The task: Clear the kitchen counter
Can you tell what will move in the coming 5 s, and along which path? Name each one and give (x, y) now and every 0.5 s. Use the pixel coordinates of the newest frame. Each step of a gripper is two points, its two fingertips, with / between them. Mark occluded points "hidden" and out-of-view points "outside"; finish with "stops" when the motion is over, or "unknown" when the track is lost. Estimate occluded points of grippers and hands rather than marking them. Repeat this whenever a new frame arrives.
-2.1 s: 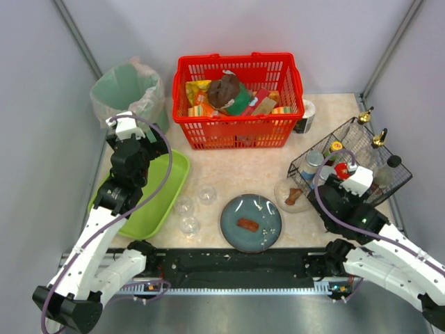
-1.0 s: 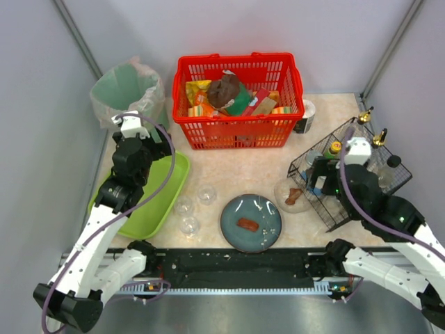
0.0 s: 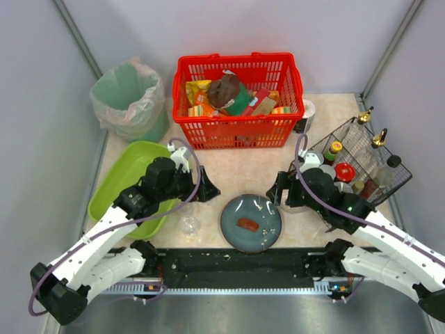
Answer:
dark teal plate: (251, 223) (251, 223) (251, 223) (251, 223) (252, 223) (250, 220) (247, 218) (247, 212) (246, 204) (246, 193) (244, 194)
brown sausage piece: (248, 225) (248, 225) (248, 225) (248, 225) (249, 224) (246, 221) (243, 218) (243, 213) (243, 205) (241, 195) (240, 195)
robot's left gripper: (201, 191)/(219, 191) (212, 217)/(230, 216) (216, 222)/(232, 219) (222, 226)/(235, 221) (228, 224)/(229, 224) (228, 219)/(229, 219) (223, 215)/(223, 215) (221, 210)/(221, 210) (222, 200)/(222, 200) (218, 193)/(218, 192) (216, 191)/(221, 189)
robot's right gripper: (268, 192)/(288, 191) (270, 196)/(290, 195) (271, 203)/(290, 202) (271, 205)/(290, 203) (269, 209)/(288, 208) (269, 208)/(287, 207) (270, 209)/(288, 208) (270, 206)/(288, 206) (267, 203)/(282, 204) (269, 195)/(270, 195) (267, 194)/(267, 194)

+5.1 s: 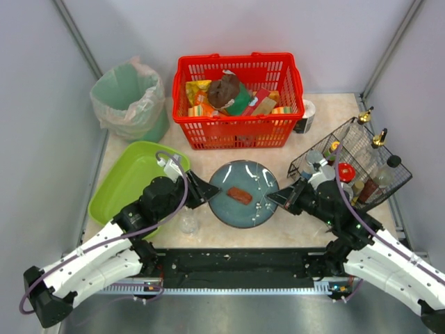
dark teal plate: (243, 194) (243, 195) (243, 196) (235, 178) (226, 157) (199, 124) (149, 77) (112, 82) (101, 80) (101, 81) (98, 84)
brown sausage piece: (239, 196) (238, 198) (238, 198) (231, 180) (223, 159) (197, 126) (149, 81) (114, 86) (107, 86) hidden hidden
robot's left gripper: (217, 192)/(222, 189) (209, 191)/(218, 186) (221, 193)/(224, 192) (224, 192)/(224, 191) (212, 171)/(212, 170) (187, 117)/(188, 116) (131, 88)/(131, 87) (98, 93)/(98, 92) (88, 87)/(89, 86) (84, 78)/(86, 77) (77, 76)/(78, 75)
robot's right gripper: (267, 195)/(267, 195) (268, 196)/(268, 196) (267, 196)/(267, 196) (264, 194)/(267, 197) (274, 182)/(281, 185) (278, 183)/(287, 186) (275, 179)/(286, 182) (274, 179)/(286, 182) stops

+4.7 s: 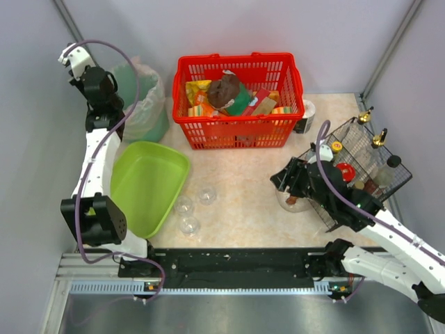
dark teal plate: (99, 82) (97, 85) (128, 156) (139, 167) (149, 176) (151, 170) (152, 175) (153, 180) stops
robot's left gripper: (81, 77)/(82, 76) (78, 91)/(79, 90) (108, 160)/(110, 159) (128, 181)/(129, 180) (134, 181)/(135, 180) (138, 178)/(139, 176) (134, 195)/(140, 183) (125, 197)/(135, 178) (134, 163)/(151, 149) (198, 166)/(214, 162) (246, 184)/(262, 182)
robot's right gripper: (272, 177)/(286, 180) (274, 178)/(291, 179) (275, 182)/(295, 182) (277, 187)/(296, 187) (271, 193)/(290, 193) (270, 191)/(289, 190) (273, 186)/(291, 186) (276, 186)/(294, 186) (279, 182)/(300, 182) (287, 177)/(308, 176) (300, 173)/(320, 173)

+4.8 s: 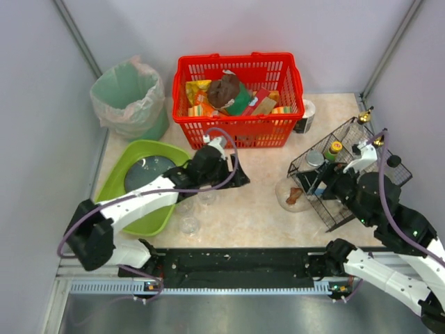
clear glass dish: (293, 194) (294, 194) (295, 194) (296, 195) (285, 196) (269, 196) (258, 194) (255, 188) (242, 170) (222, 150) (201, 130)
chicken drumstick: (293, 196) (294, 196) (294, 196) (294, 197) (283, 199) (267, 199) (256, 197) (252, 191) (239, 174) (220, 154) (200, 134)
robot's left gripper: (232, 182)/(248, 180) (262, 189)/(274, 188) (272, 192)/(280, 191) (281, 192)/(281, 192) (264, 191)/(264, 191) (241, 192)/(246, 191) (245, 191)/(245, 191) (239, 186)/(239, 186) (224, 167)/(224, 167) (203, 147)/(203, 147) (182, 135)/(182, 135)
robot's right gripper: (297, 172)/(318, 172) (302, 176)/(321, 177) (300, 178)/(319, 179) (299, 179)/(318, 180) (298, 181)/(317, 182) (295, 184)/(314, 185) (295, 184)/(314, 185) (296, 184)/(315, 186) (296, 184)/(314, 186) (293, 185)/(312, 186) (291, 182)/(310, 184)

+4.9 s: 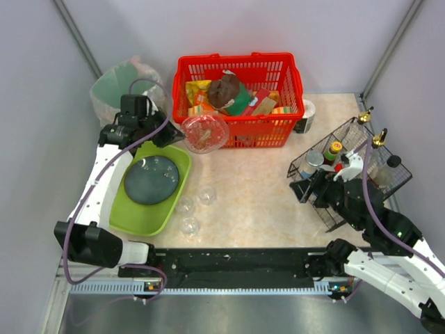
clear glass dish: (205, 132) (175, 113) (144, 93) (122, 81) (113, 81) (108, 80) (111, 76) (113, 76) (119, 83) (148, 143) (155, 171)
chicken drumstick: (204, 137) (175, 117) (145, 96) (124, 84) (121, 86) (120, 87) hidden hidden hidden hidden hidden
robot's left gripper: (184, 136)/(184, 136) (156, 118)/(156, 118) (123, 105)/(123, 105) (104, 94)/(104, 94) (87, 93)/(87, 93) (88, 89)/(88, 89) (91, 79)/(91, 79) (93, 79)/(93, 79) (101, 89)/(101, 89) (131, 151)/(131, 151) (139, 181)/(139, 181)
robot's right gripper: (291, 183)/(310, 184) (289, 183)/(308, 184) (286, 179)/(305, 181) (270, 175)/(288, 176) (261, 175)/(280, 174) (262, 170)/(282, 167) (261, 171)/(281, 168) (259, 172)/(279, 169) (263, 174)/(282, 171) (266, 179)/(286, 176) (268, 182)/(288, 180)

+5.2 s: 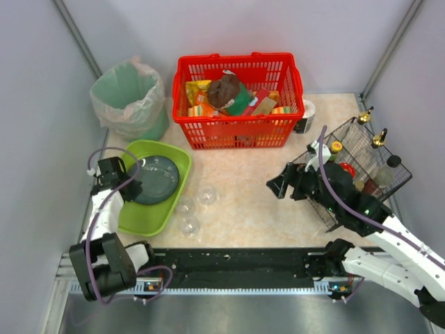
clear drinking glass: (207, 195) (207, 195) (207, 195) (207, 195) (207, 196) (212, 201) (226, 174) (234, 164) (229, 164) (224, 165) (222, 164)
robot's left gripper: (140, 190)/(140, 190) (132, 198)/(142, 184) (126, 180)/(143, 163) (147, 168)/(163, 158) (152, 170)/(167, 159) (152, 170)/(168, 160) (185, 168)/(194, 158) (211, 165)/(208, 149) (224, 163)/(218, 147) (223, 164)/(218, 152) (223, 165)/(218, 153)
robot's right gripper: (268, 182)/(287, 180) (259, 191)/(278, 188) (230, 203)/(247, 195) (210, 192)/(223, 186) (213, 192)/(218, 190) (217, 193)/(218, 193) (235, 171)/(236, 171) (247, 158)/(247, 158) (237, 159)/(237, 158) stops

